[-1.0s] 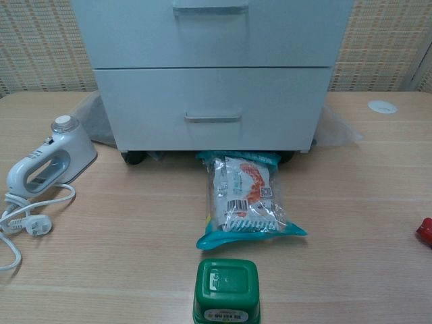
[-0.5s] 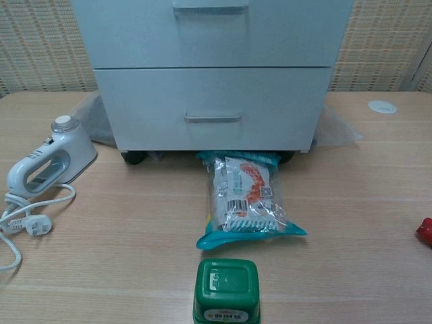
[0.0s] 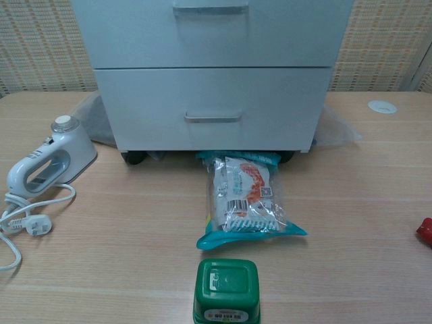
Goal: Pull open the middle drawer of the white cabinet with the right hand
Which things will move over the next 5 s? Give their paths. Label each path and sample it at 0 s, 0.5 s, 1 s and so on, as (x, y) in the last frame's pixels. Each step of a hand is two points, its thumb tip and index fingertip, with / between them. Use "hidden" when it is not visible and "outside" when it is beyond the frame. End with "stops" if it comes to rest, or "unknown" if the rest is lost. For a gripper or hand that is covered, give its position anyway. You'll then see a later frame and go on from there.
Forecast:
white drawer with handle: (212, 28) (212, 28) (212, 28) (212, 28) (212, 29) (211, 32) (210, 37) (210, 41) (209, 46) (208, 53) (208, 57)
five-fingered robot hand: outside (389, 33)/(402, 0) (310, 0)/(278, 0) (276, 3)/(241, 1) (262, 11)/(228, 5) (263, 24)/(229, 11) (267, 33)/(229, 17) (273, 40)/(228, 23) (273, 48)/(226, 30) (274, 58)/(223, 40) (282, 48)/(213, 27)

